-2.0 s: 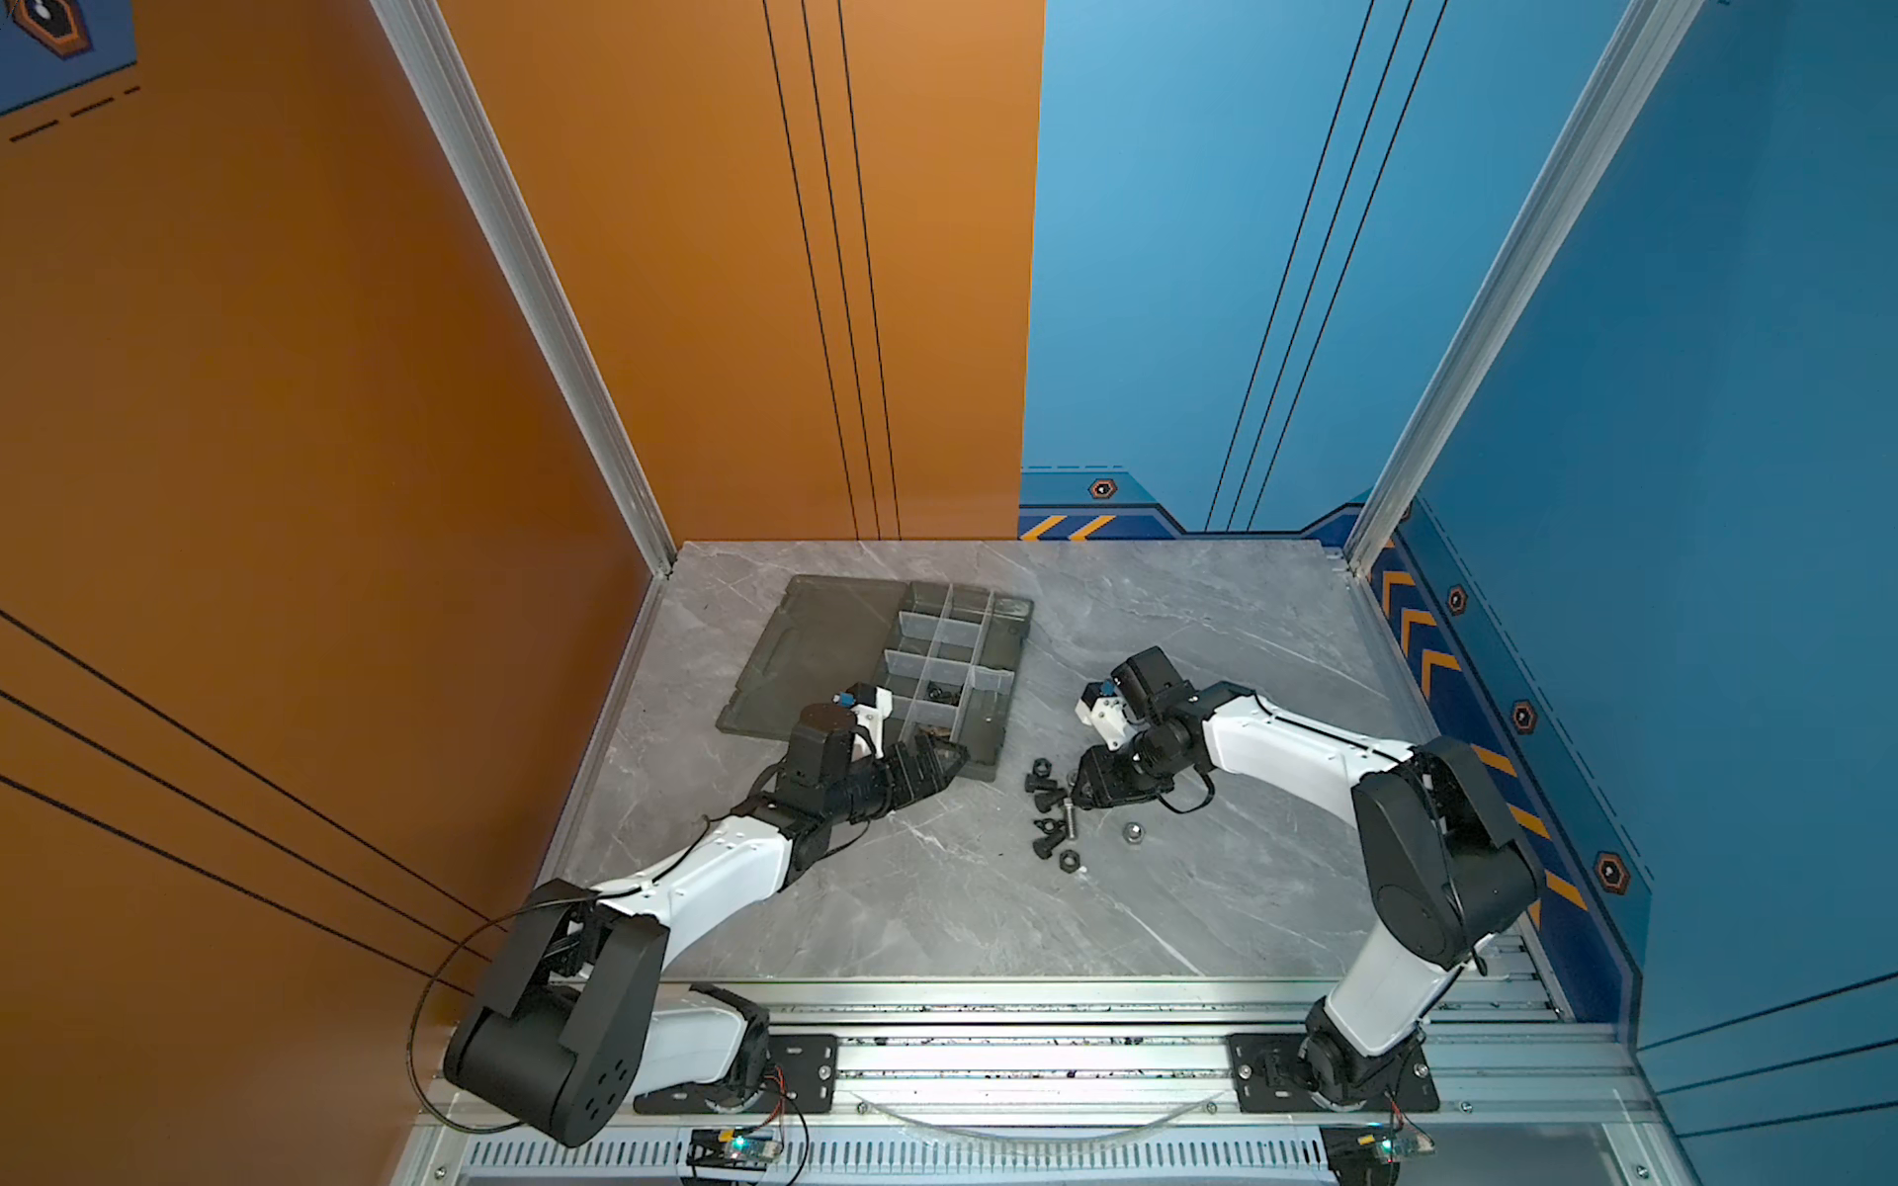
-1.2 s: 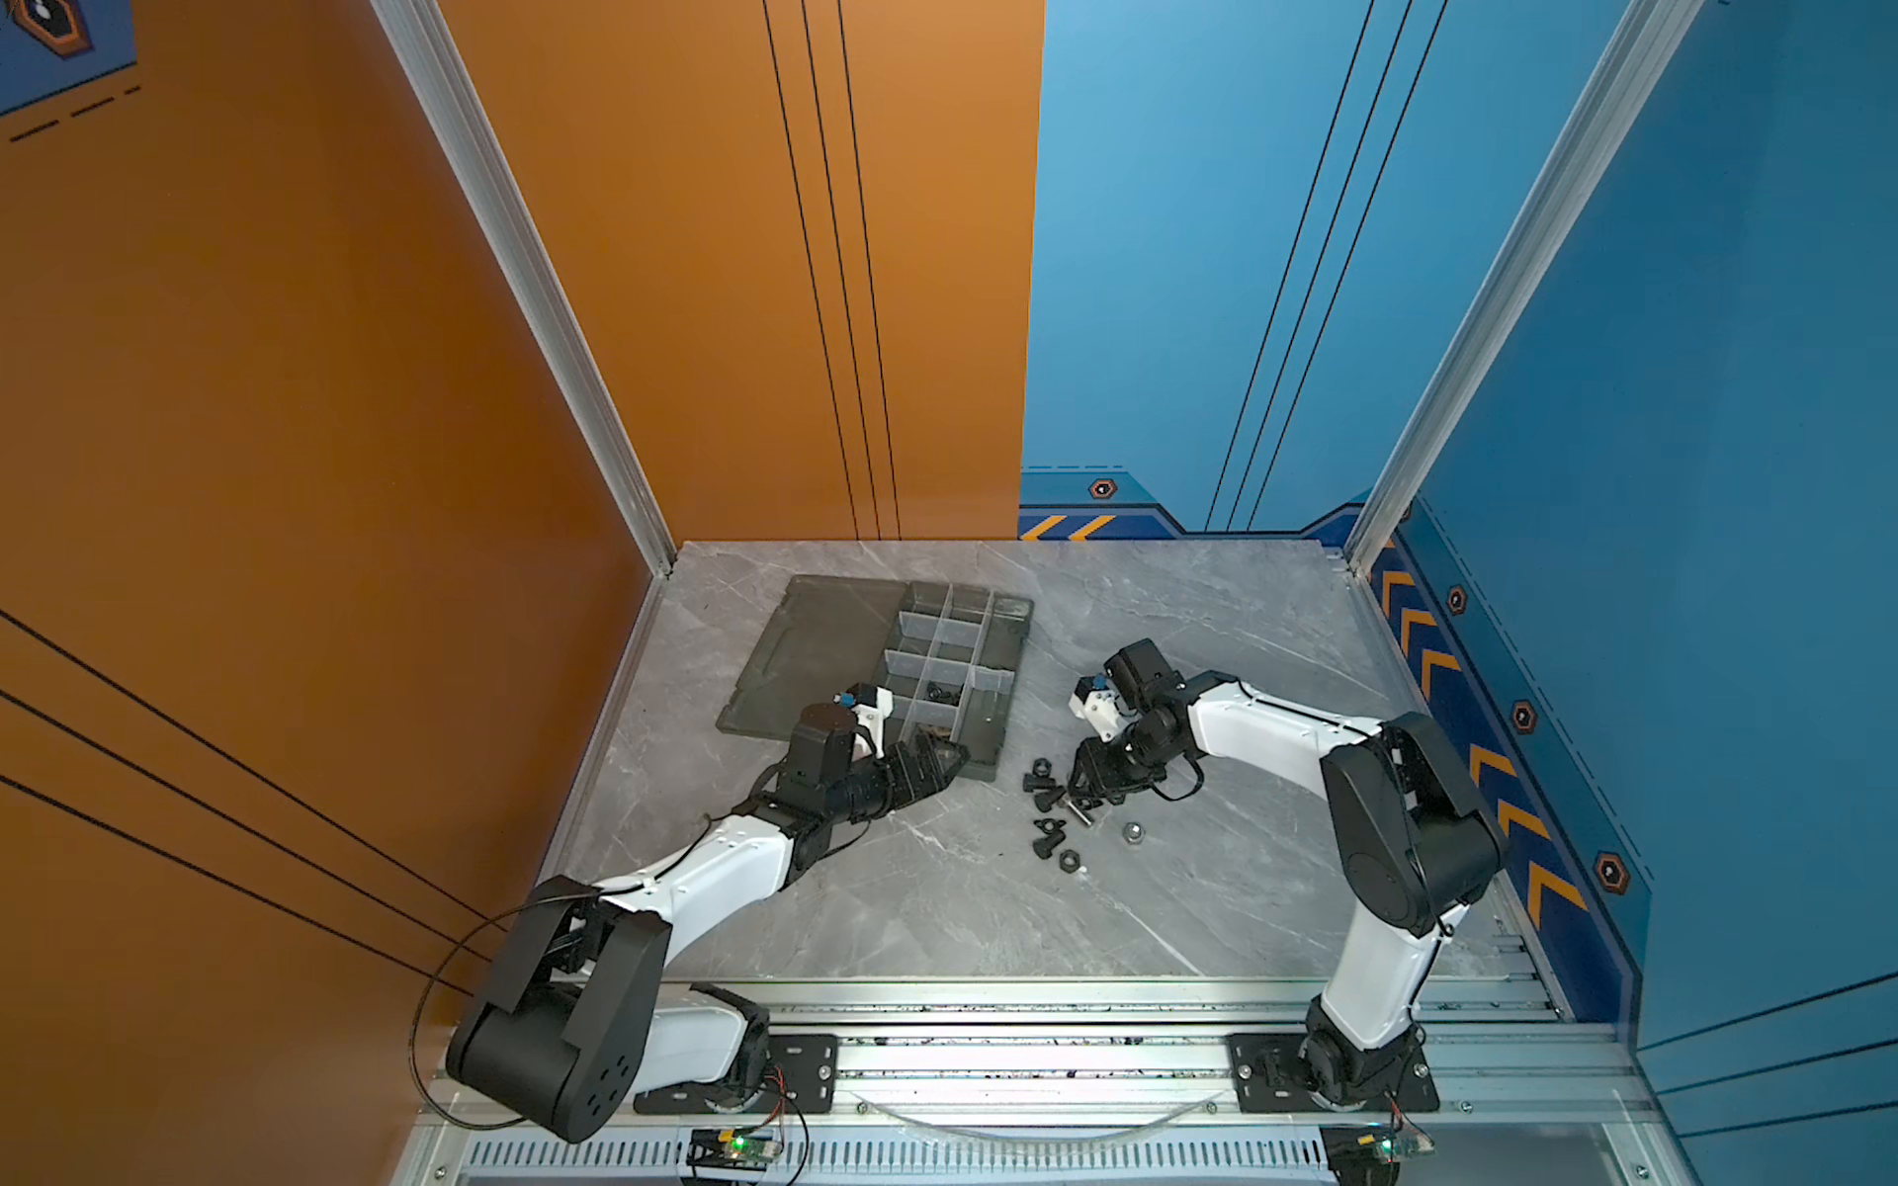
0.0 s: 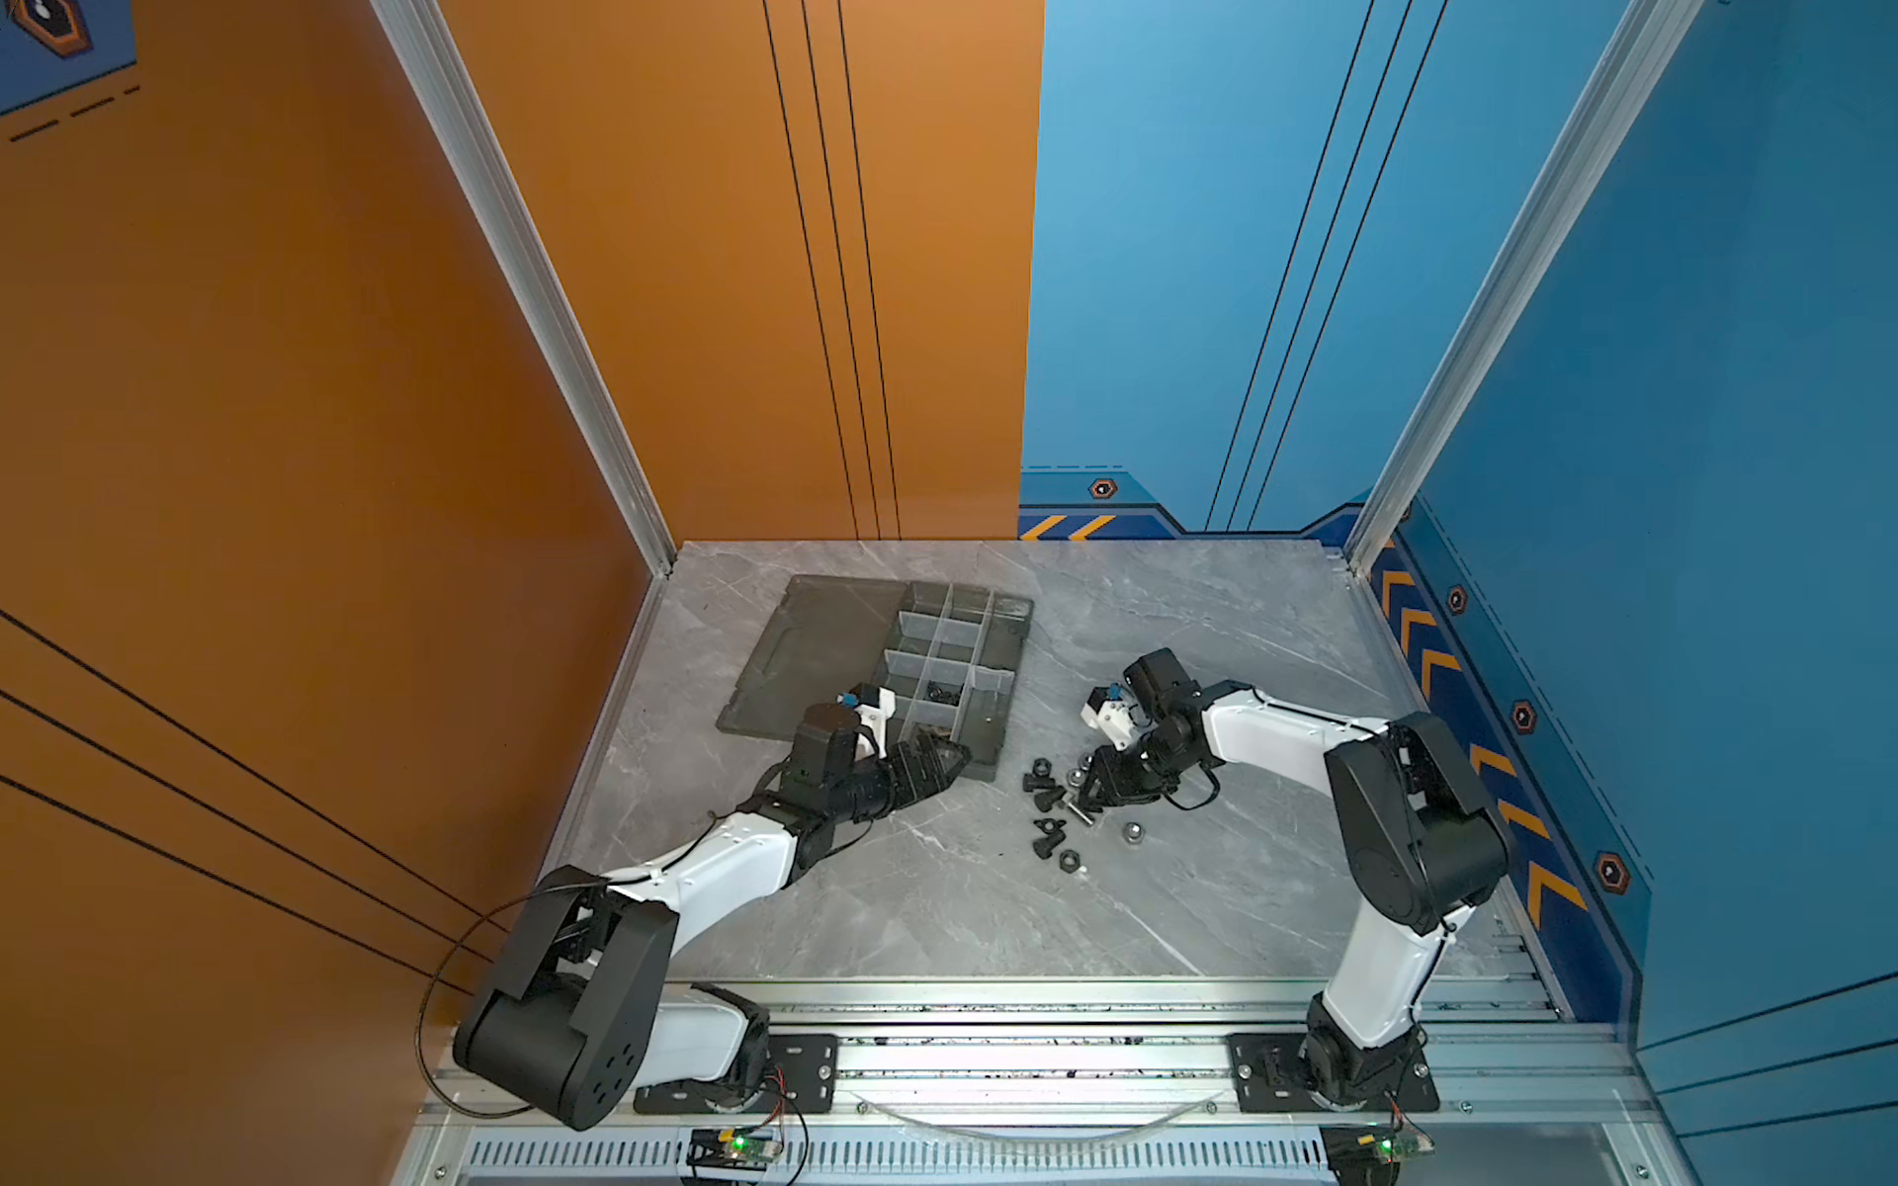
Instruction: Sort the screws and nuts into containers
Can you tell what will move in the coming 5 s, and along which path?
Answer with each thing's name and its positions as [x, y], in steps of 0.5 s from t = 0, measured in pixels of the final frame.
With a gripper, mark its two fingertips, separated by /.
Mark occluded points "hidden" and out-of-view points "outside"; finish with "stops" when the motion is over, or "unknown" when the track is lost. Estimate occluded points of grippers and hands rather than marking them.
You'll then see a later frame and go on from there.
black bolt: [1088, 798] [1088, 798] [1083, 780] [1033, 707] [977, 671] [943, 678] stops
robot's left gripper: [924, 776]/[970, 754] [924, 776]/[970, 754] [924, 774]/[969, 752] [912, 766]/[955, 743] stops
robot's right gripper: [1082, 802]/[1098, 800] [1085, 804]/[1092, 803] [1087, 795]/[1089, 795] [1042, 694]/[1044, 694] [963, 660]/[965, 660] [944, 673]/[946, 673] [944, 675]/[950, 674] [948, 680]/[961, 677] [1016, 718]/[1033, 714] [1061, 797]/[1081, 792] [1052, 810]/[1071, 805]

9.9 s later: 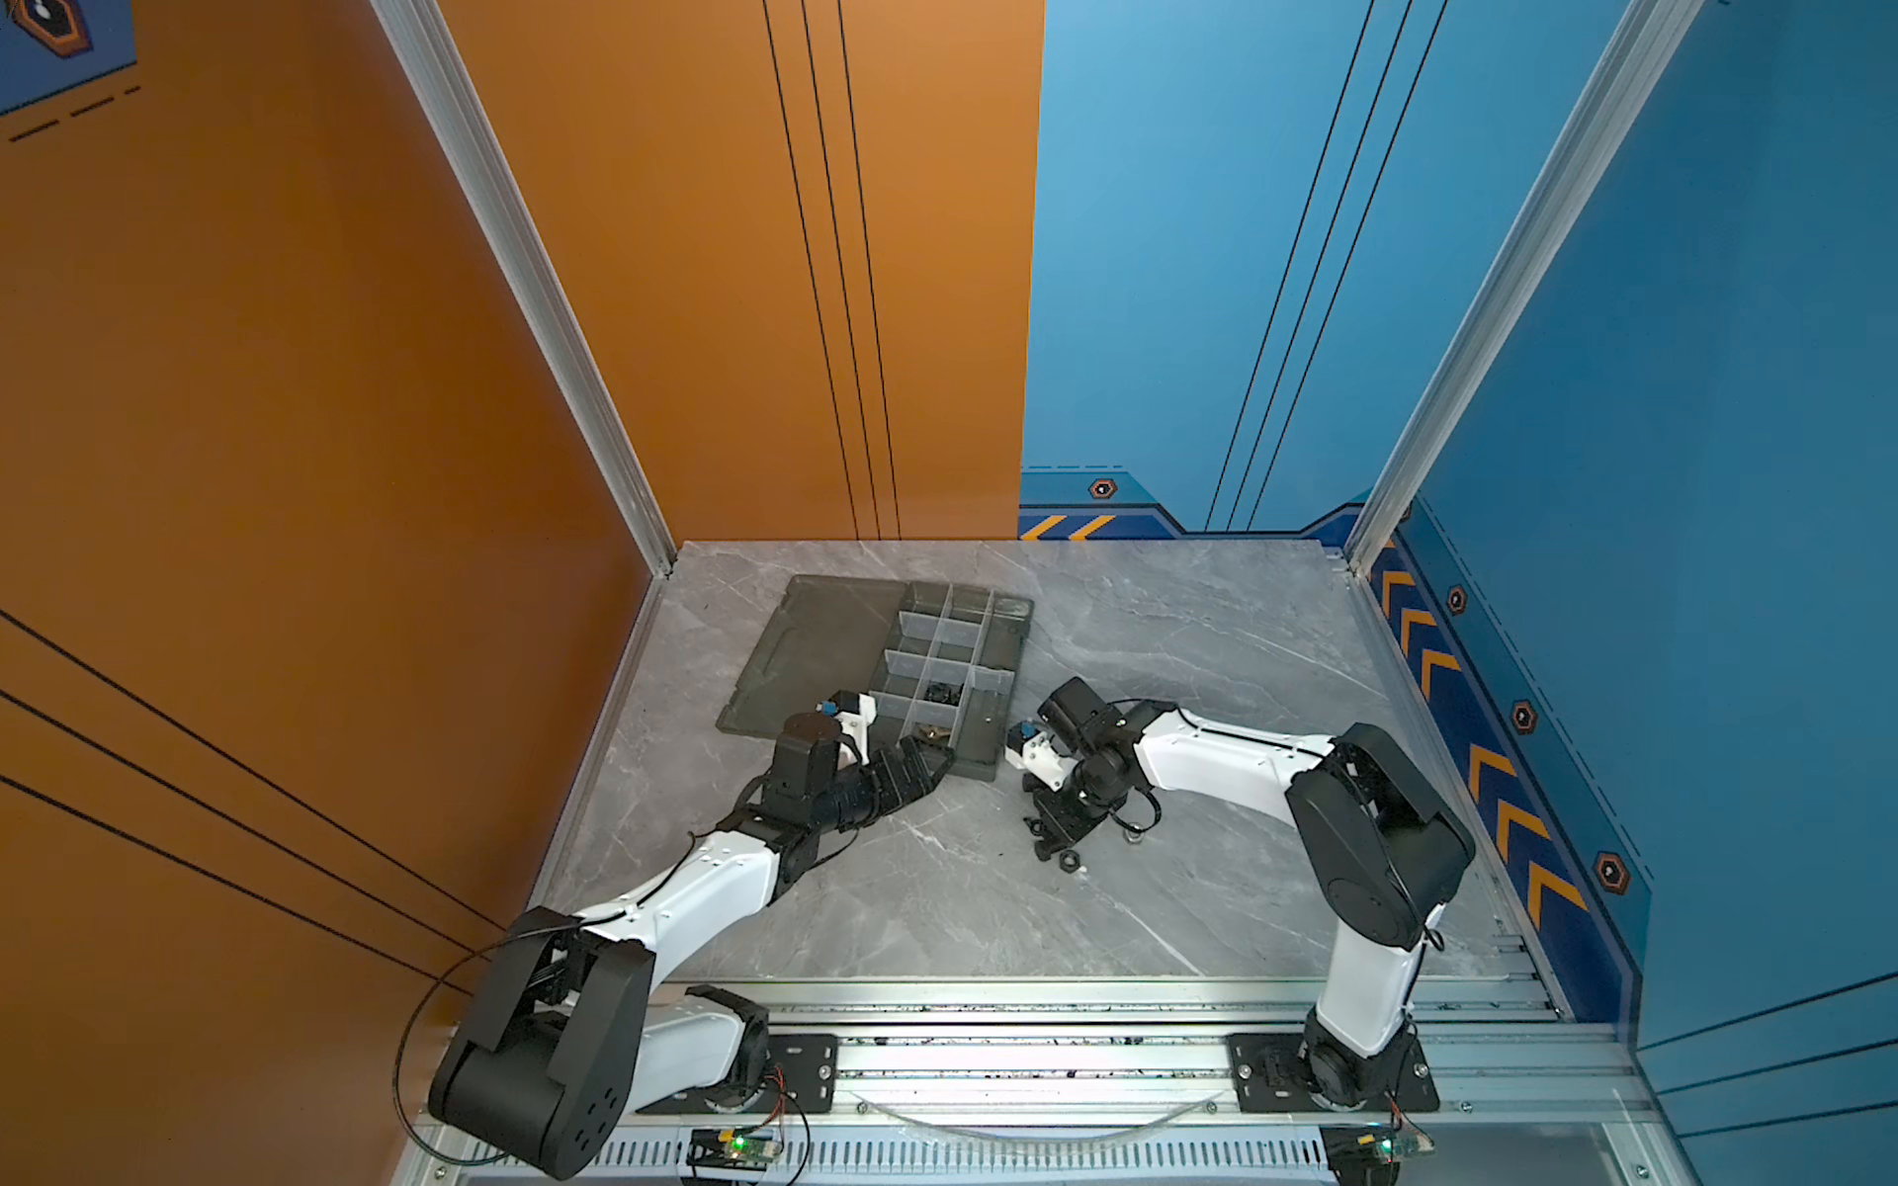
black bolt: [1041, 827] [1041, 826] [1037, 815] [1013, 761] [965, 693] [946, 681] stops
robot's right gripper: [1045, 836]/[1051, 832] [1046, 834]/[1049, 831] [1044, 828]/[1046, 827] [1014, 764]/[1015, 763] [964, 693]/[965, 692] [951, 683]/[953, 682] [946, 680]/[959, 675] [997, 700]/[1021, 690] [1075, 757]/[1107, 748] [1115, 806]/[1153, 799] [1121, 829]/[1160, 826]

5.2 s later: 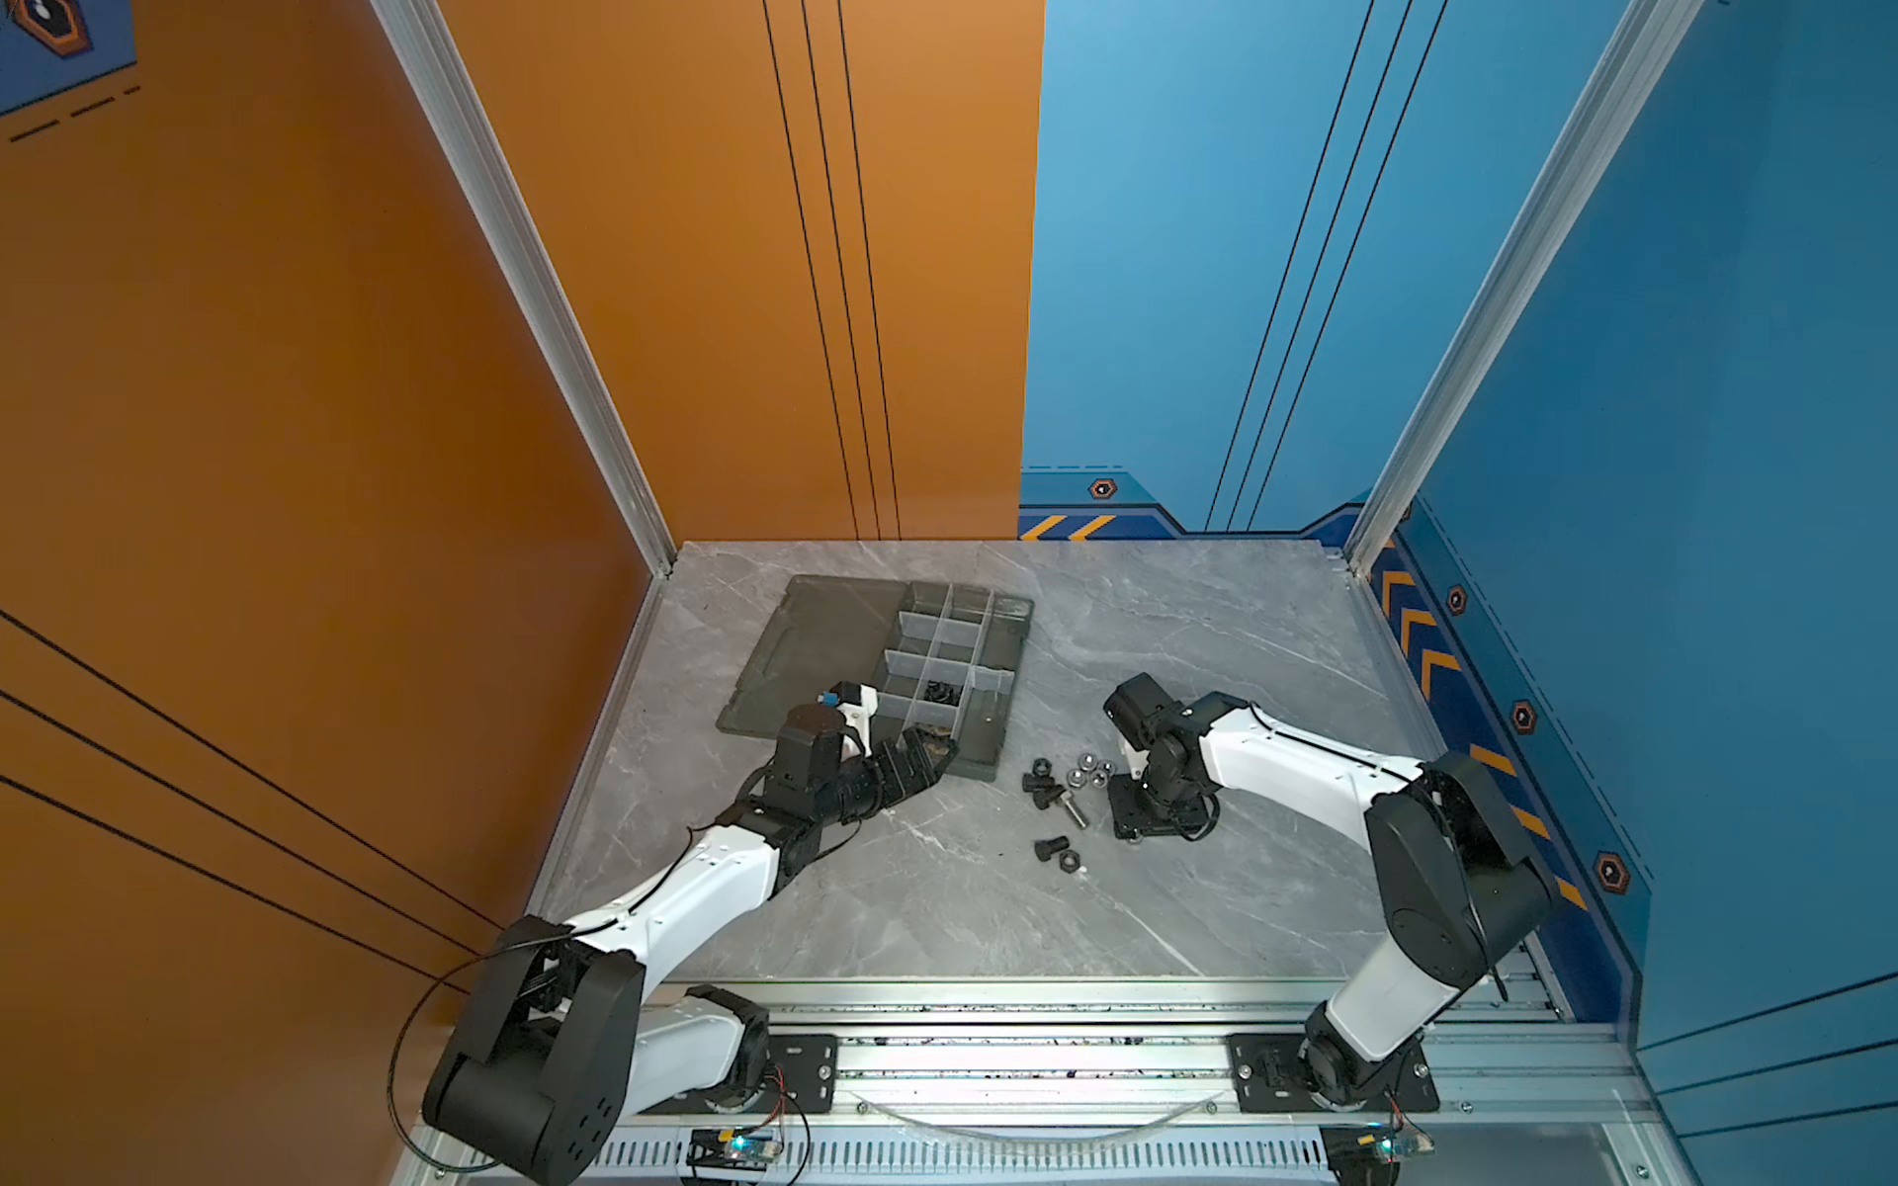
robot's right gripper: [1118, 834]/[1156, 831] [1115, 835]/[1152, 833] [1119, 839]/[1148, 837] [1125, 839]/[1142, 837] [1125, 837]/[1142, 836] [1096, 775]/[1112, 773] [1026, 654]/[1041, 653] [969, 628]/[981, 628] [951, 643]/[964, 643] [947, 641]/[970, 639] [1009, 656]/[1037, 653]

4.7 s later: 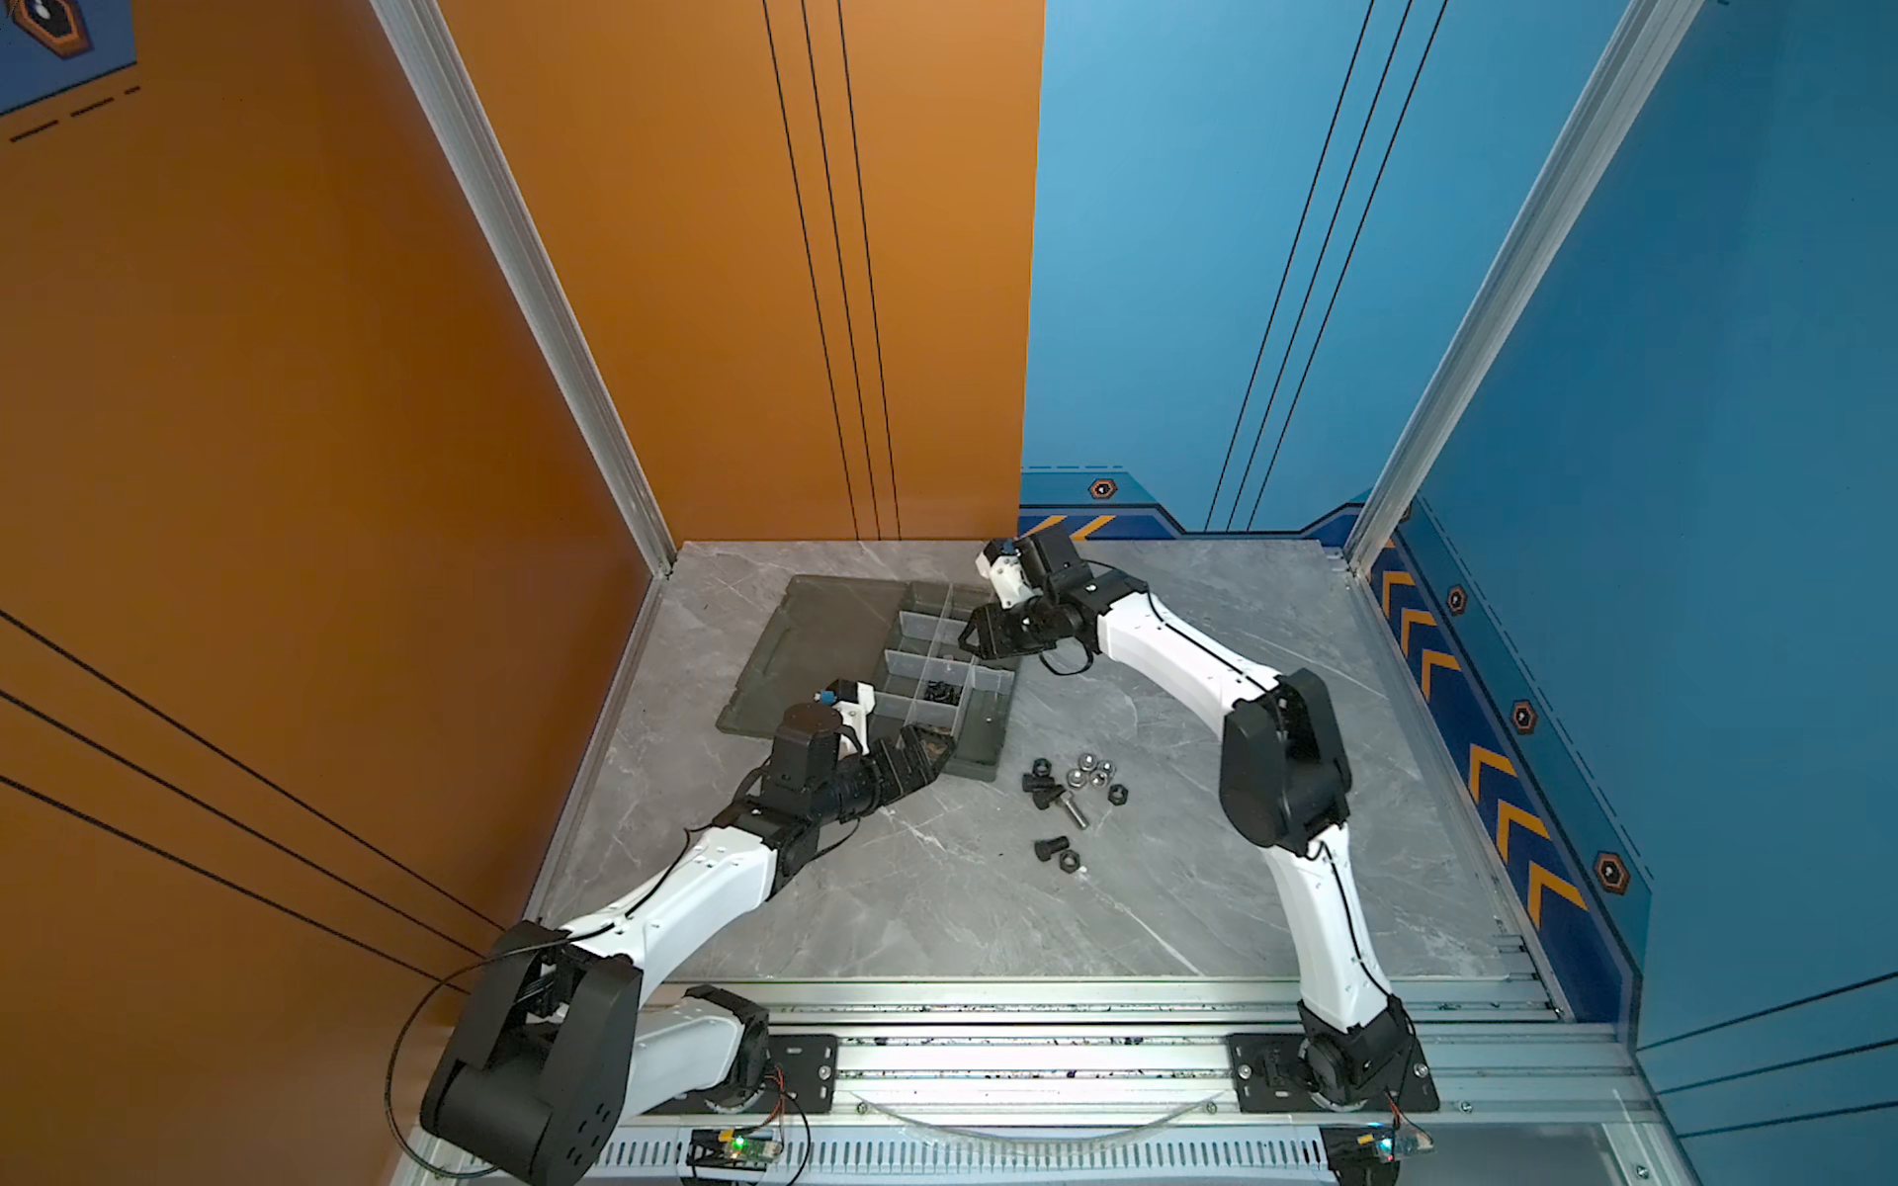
robot's right gripper: [960, 643]/[985, 640] [1049, 707]/[1078, 707] [1062, 769]/[1092, 773] [1064, 772]/[1094, 776] [1064, 777]/[1091, 781] [1068, 787]/[1096, 787] [1063, 783]/[1087, 782] [1069, 783]/[1083, 781] [1033, 691]/[1047, 690] [965, 624]/[978, 623] [953, 639]/[965, 638]

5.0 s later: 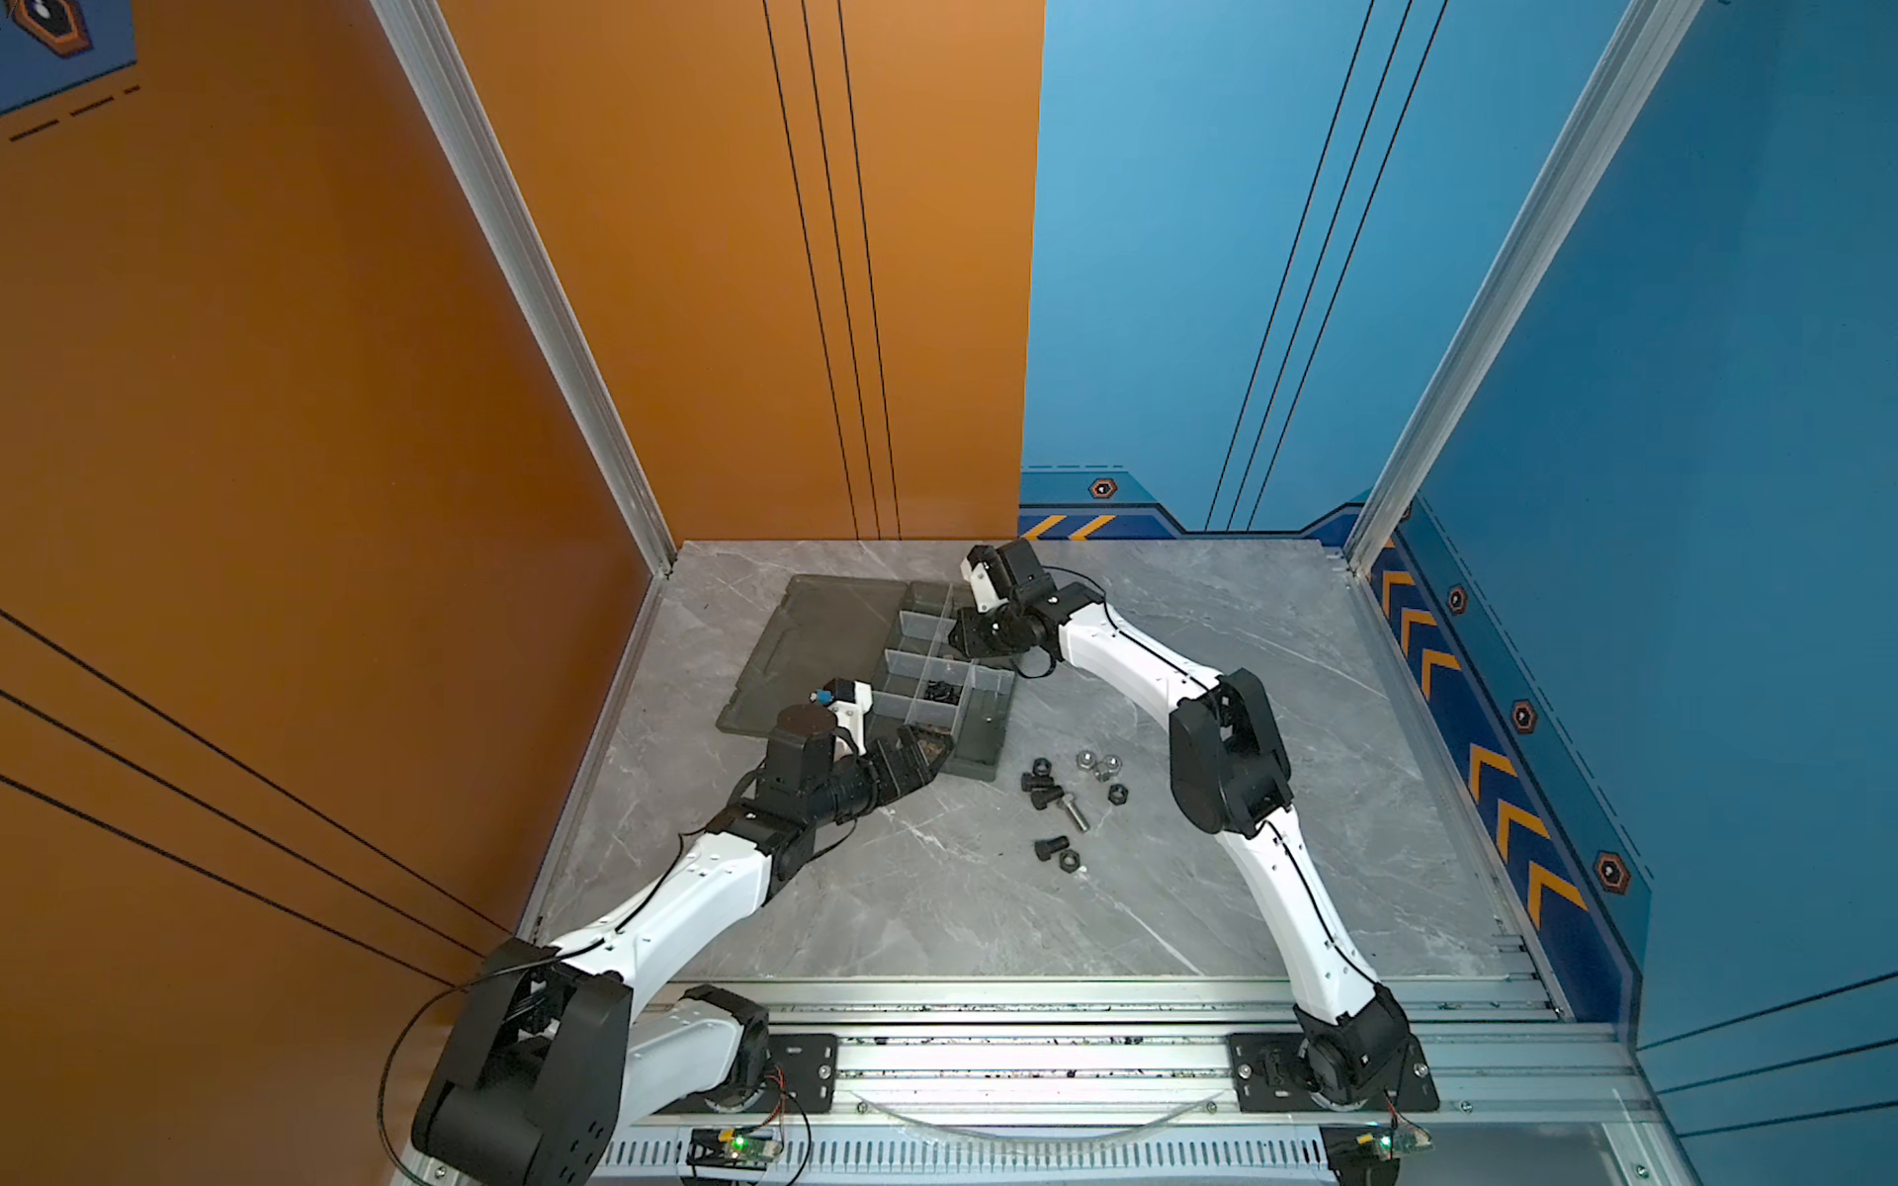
robot's right gripper: [953, 639]/[965, 638] [966, 636]/[990, 633] [1053, 681]/[1082, 675] [1077, 744]/[1102, 729] [1073, 763]/[1094, 744] [1076, 773]/[1095, 756] [1081, 775]/[1093, 764] [1079, 776]/[1093, 764] [1075, 766]/[1086, 758] [1043, 683]/[1053, 676] [982, 628]/[993, 624]

